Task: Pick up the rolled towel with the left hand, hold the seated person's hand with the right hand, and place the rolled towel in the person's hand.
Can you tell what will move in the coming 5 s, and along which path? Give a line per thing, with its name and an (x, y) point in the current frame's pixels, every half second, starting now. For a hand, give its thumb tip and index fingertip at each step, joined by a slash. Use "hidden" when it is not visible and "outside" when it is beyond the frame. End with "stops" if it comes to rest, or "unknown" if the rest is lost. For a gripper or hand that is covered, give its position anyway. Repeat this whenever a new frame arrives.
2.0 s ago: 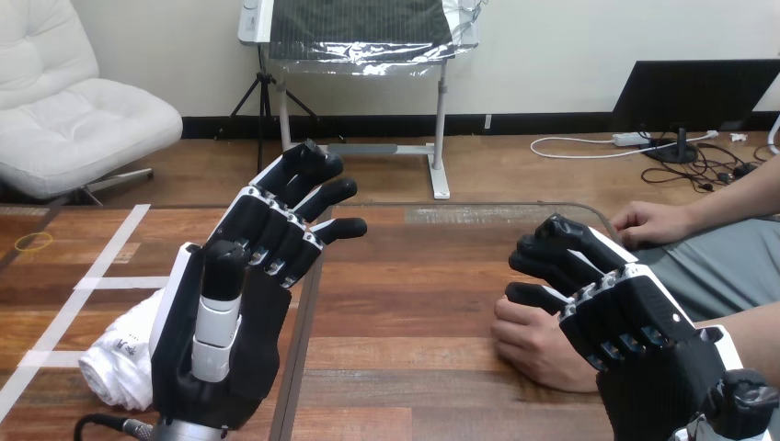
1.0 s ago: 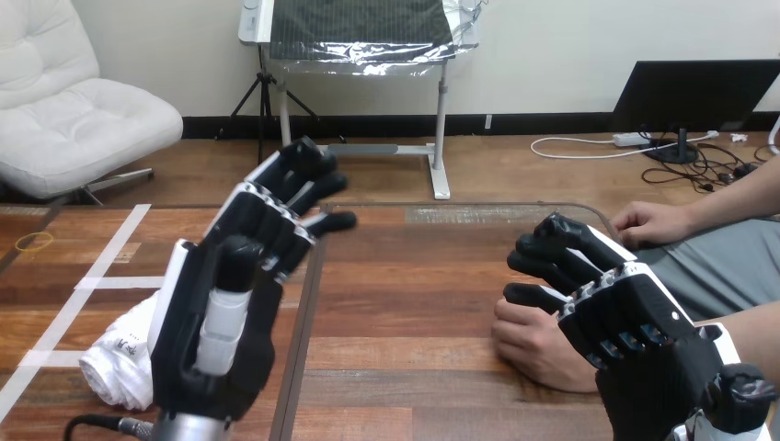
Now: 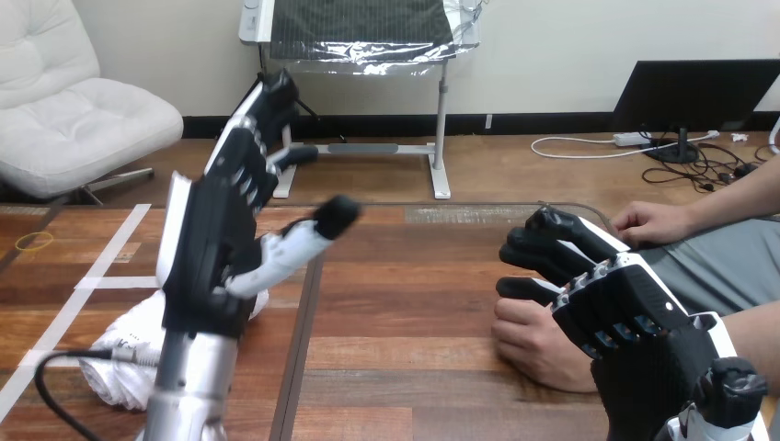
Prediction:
left robot hand: (352, 206)/(285, 74) (357, 210)/(279, 73) (362, 214)/(272, 71) (349, 223)/(262, 87) (331, 235)/(252, 107) (313, 246)/(241, 127) (302, 258)/(233, 151) (293, 271)/(222, 173) (291, 280)/(219, 186) (293, 285)/(222, 193) (293, 288)/(222, 200)

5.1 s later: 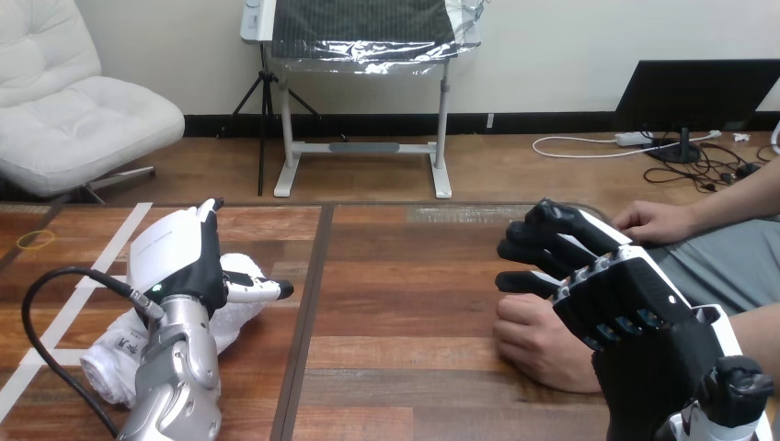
left robot hand: (292, 289)/(222, 201) (294, 292)/(224, 207) (291, 289)/(222, 208) (290, 290)/(220, 209) (289, 290)/(217, 209) (288, 291)/(216, 210) (289, 295)/(220, 217) (289, 306)/(224, 234) (285, 314)/(219, 246) (282, 318)/(218, 249) (280, 321)/(216, 252)

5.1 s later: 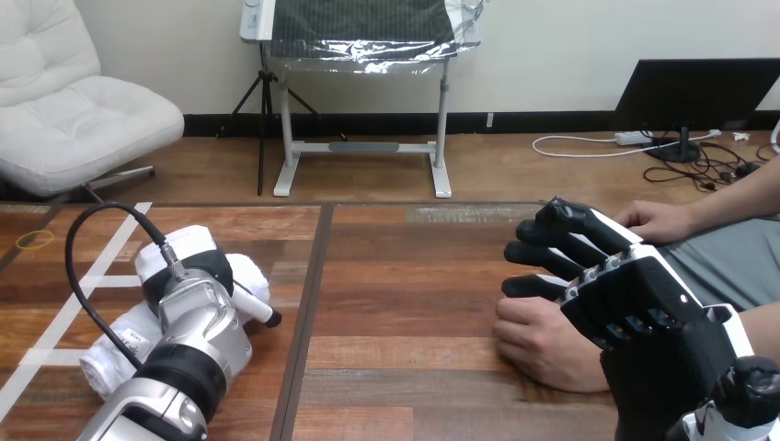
rolled white towel: (175, 329) (171, 329) (174, 330) (180, 322) (192, 317) (211, 321) (227, 328) (248, 332) (266, 332) (276, 315) (263, 263)
left robot hand: (279, 322)/(216, 252) (263, 330)/(211, 251) (258, 324)/(208, 247) (264, 311)/(215, 240) (276, 301)/(224, 234) (296, 299)/(237, 235) (311, 296)/(257, 240) (328, 287)/(283, 239) (342, 276)/(301, 234) (346, 250)/(298, 210) (328, 193)/(272, 151)
right robot hand: (757, 372)/(548, 205) (758, 372)/(551, 205) (758, 372)/(551, 205) (758, 371)/(552, 204) (758, 369)/(554, 203) (751, 365)/(559, 205) (709, 355)/(560, 211) (633, 346)/(552, 221) (572, 337)/(545, 225) (547, 329)/(543, 217) (547, 318)/(550, 198)

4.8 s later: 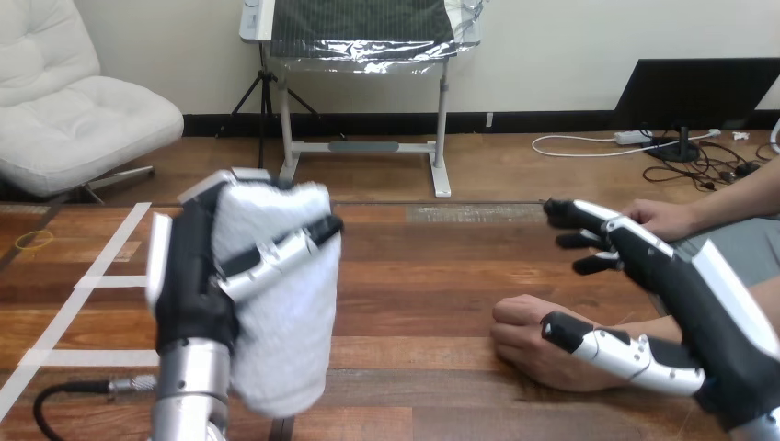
rolled white towel: (274, 292) (247, 218) (219, 151) (213, 144) (205, 158) (211, 170) (215, 176) stops
left robot hand: (341, 223)/(290, 184) (307, 149)/(245, 100) (278, 78)/(202, 19) (269, 69)/(195, 12) (253, 84)/(184, 34) (259, 98)/(193, 50) (264, 107)/(201, 59) stops
right robot hand: (544, 323)/(545, 207) (553, 312)/(559, 184) (559, 316)/(557, 174) (578, 334)/(567, 202) (590, 358)/(570, 231) (592, 376)/(568, 252) (595, 395)/(570, 278) (606, 417)/(578, 301) (612, 415)/(583, 300) (623, 415)/(589, 305) (630, 417)/(595, 306)

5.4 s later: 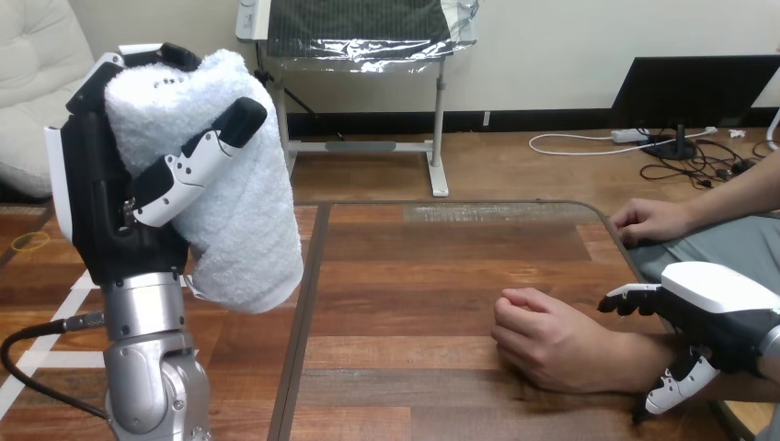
rolled white towel: (212, 179) (207, 179) (202, 179) (203, 179) (202, 180) (201, 180) (200, 180) (199, 179) (202, 178) (210, 173) (232, 170)
left robot hand: (262, 108)/(200, 61) (256, 108)/(193, 62) (250, 107)/(186, 62) (250, 107)/(187, 62) (248, 107)/(186, 63) (246, 107)/(184, 63) (245, 106)/(182, 63) (244, 105)/(180, 63) (247, 106)/(185, 62) (254, 98)/(194, 56) (270, 95)/(215, 55)
right robot hand: (635, 418)/(600, 307) (641, 421)/(608, 317) (646, 424)/(616, 327) (644, 421)/(621, 329) (638, 417)/(625, 329) (633, 416)/(625, 329) (633, 415)/(626, 329) (634, 415)/(626, 329) (639, 416)/(631, 329) (641, 408)/(636, 320) (638, 388)/(638, 301)
human hand on the left: (503, 292)/(495, 312) (505, 291)/(497, 310) (507, 290)/(498, 308) (504, 290)/(497, 308) (500, 290)/(493, 308) (500, 291)/(492, 309) (502, 292)/(494, 309) (503, 294)/(495, 309) (505, 294)/(494, 309) (506, 290)/(490, 306) (505, 269)/(480, 286)

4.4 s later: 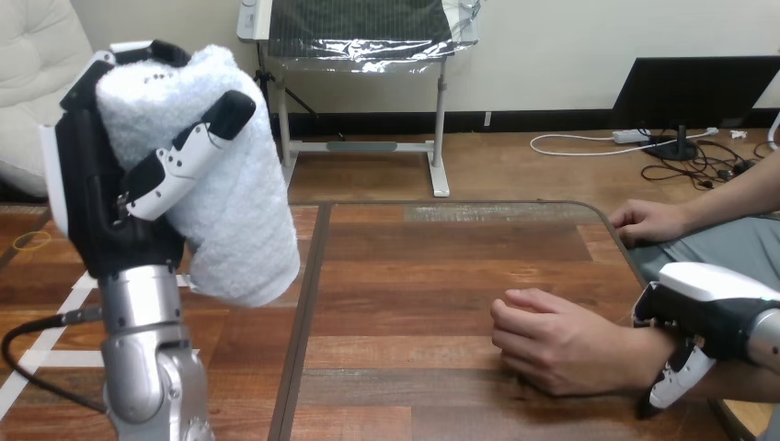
rolled white towel: (206, 174) (227, 167) (254, 182) (282, 197) (306, 228) (327, 247) (347, 252) (345, 252) (343, 253) (340, 254) (336, 256)
left robot hand: (251, 100)/(190, 57) (264, 93)/(208, 51) (293, 107)/(239, 72) (322, 122)/(271, 93) (345, 151)/(301, 128) (363, 171)/(323, 150) (383, 174)/(340, 156) (377, 174)/(335, 158) (371, 173)/(329, 160) (363, 174)/(320, 163) (354, 174)/(312, 166)
right robot hand: (641, 412)/(635, 324) (640, 392)/(639, 306) (632, 371)/(637, 284) (624, 350)/(635, 262) (618, 339)/(629, 251) (615, 336)/(626, 247) (612, 333)/(623, 244) (603, 327)/(615, 239) (595, 322)/(608, 235) (588, 320)/(602, 232) (582, 318)/(596, 230)
human hand on the left: (506, 294)/(492, 309) (506, 274)/(483, 290) (502, 248)/(469, 268) (497, 222)/(456, 246) (492, 206)/(447, 236) (489, 203)/(442, 241) (484, 201)/(436, 244) (474, 203)/(424, 244) (464, 205)/(413, 243) (457, 206)/(405, 243) (450, 208)/(398, 242)

